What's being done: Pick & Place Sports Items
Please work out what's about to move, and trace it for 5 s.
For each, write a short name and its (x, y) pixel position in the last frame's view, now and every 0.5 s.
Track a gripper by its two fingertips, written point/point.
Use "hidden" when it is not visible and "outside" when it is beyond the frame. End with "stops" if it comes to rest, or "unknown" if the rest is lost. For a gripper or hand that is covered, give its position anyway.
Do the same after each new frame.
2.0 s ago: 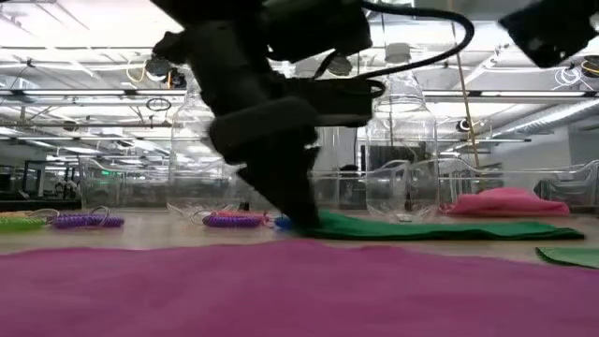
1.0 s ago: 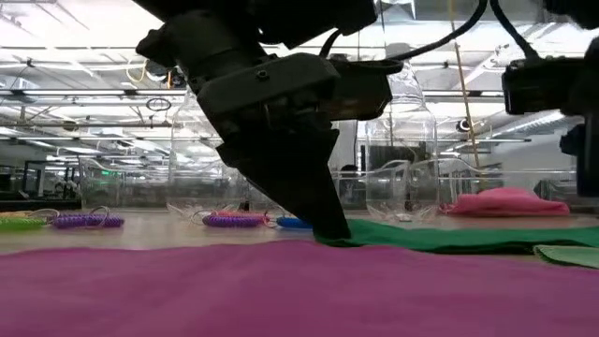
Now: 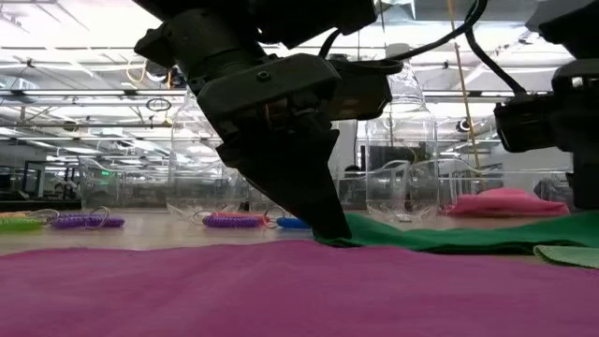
dark green cloth: (475, 234) (474, 235) (473, 235) (473, 236) (473, 236) (473, 236) (473, 235) (473, 231) (490, 220) (503, 204) (488, 196)
right gripper: outside outside outside outside outside (597, 232)/(595, 228) (597, 235)/(590, 233) (595, 236)/(585, 234) (564, 190)/(558, 190) (512, 142)/(513, 145) (457, 138)/(460, 142)

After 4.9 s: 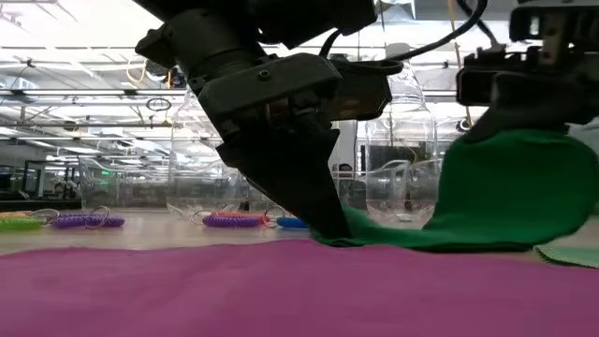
dark green cloth: (491, 197) (475, 195) (453, 184) (454, 188) (441, 203) (432, 217) (416, 227) (378, 229) (348, 231) (348, 231) (394, 232)
left gripper: (344, 239)/(331, 236) (344, 239)/(331, 236) (344, 239)/(331, 236) (345, 239)/(331, 236) (347, 239)/(334, 236) (348, 239)/(335, 236) (338, 220)/(325, 218) (311, 175)/(299, 175) (293, 150)/(282, 151) (308, 209)/(299, 208) (362, 236)/(350, 233)
right gripper: (464, 139)/(468, 142) (426, 137)/(430, 140) (401, 116)/(404, 120) (397, 123)/(400, 126) (358, 148)/(362, 153) (347, 159)/(349, 169) (356, 162)/(356, 179) (369, 182)/(373, 193) (386, 192)/(390, 197) (419, 165)/(408, 163) (459, 151)/(447, 142)

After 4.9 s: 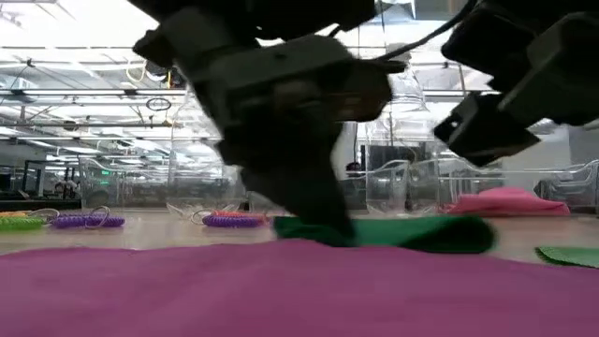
dark green cloth: (386, 233) (425, 229) (445, 225) (435, 222) (437, 222) (446, 226) (448, 227) (448, 227) (448, 227) (447, 228) (438, 229)
left gripper: (352, 238)/(341, 235) (400, 230)/(389, 227) (429, 225)/(417, 223) (428, 225)/(416, 223) (428, 225)/(416, 223) (427, 226)/(415, 224) (426, 227)/(414, 225) (426, 227)/(414, 225) (426, 227)/(414, 225) (423, 227)/(411, 225) (413, 230)/(402, 227)
right gripper: (451, 145)/(435, 131) (489, 176)/(492, 184) (490, 194)/(510, 213) (436, 195)/(471, 208) (433, 204)/(460, 211) (458, 211)/(467, 215) (465, 213)/(470, 216) (471, 219)/(475, 220) (480, 222)/(484, 222) (492, 217)/(497, 221) (481, 195)/(487, 219)

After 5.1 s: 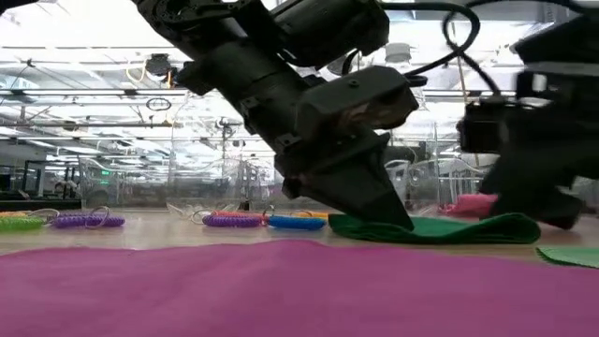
dark green cloth: (436, 229) (411, 221) (425, 228) (429, 230) (429, 230) (434, 229) (474, 225) stops
left gripper: (411, 230)/(401, 227) (411, 230)/(401, 227) (414, 226)/(403, 225) (421, 202)/(411, 203) (408, 174)/(399, 176) (402, 234)/(392, 232) (475, 210)/(466, 211) (413, 148)/(404, 149) (373, 143)/(364, 145) stops
right gripper: (479, 190)/(485, 219) (428, 179)/(459, 207) (493, 198)/(508, 230) (493, 183)/(511, 204) (475, 131)/(496, 133) (480, 49)/(498, 61) (481, 45)/(499, 58) (495, 74)/(487, 101) (512, 171)/(510, 147) (489, 202)/(512, 212) (457, 206)/(479, 212)

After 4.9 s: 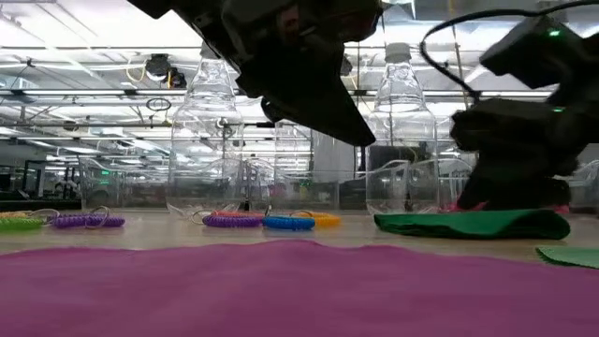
dark green cloth: (474, 225) (474, 227) (481, 228) (486, 228) (485, 227) (503, 226) (503, 226) (503, 226) (483, 227) (490, 227) (482, 193)
right gripper: (459, 205)/(483, 212) (451, 210)/(464, 214) (459, 216)/(466, 217) (475, 219)/(481, 219) (490, 220)/(495, 220) (471, 134)/(477, 137) (523, 150)/(532, 147) (514, 199)/(517, 214) (461, 217)/(467, 219) (466, 222)/(472, 223) (462, 160)/(468, 163)

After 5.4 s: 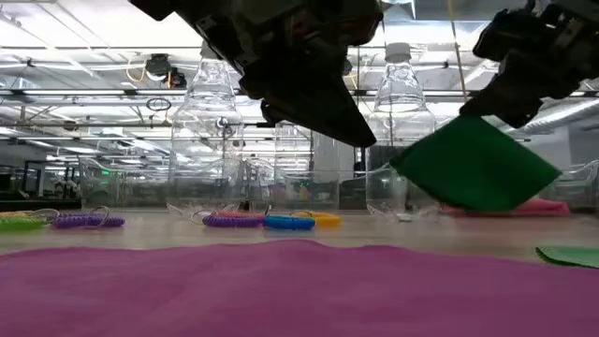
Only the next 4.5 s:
dark green cloth: (475, 166) (484, 116) (494, 66) (485, 82) (475, 129) (468, 159) (457, 170) (463, 184) (480, 193) (487, 195)
right gripper: (460, 111)/(465, 115) (474, 69)/(479, 73) (488, 26)/(492, 30) (475, 47)/(479, 50) (463, 98)/(467, 101) (457, 128)/(461, 131) (445, 136)/(450, 138) (472, 161)/(478, 163) (494, 168)/(502, 169) (466, 142)/(478, 149)

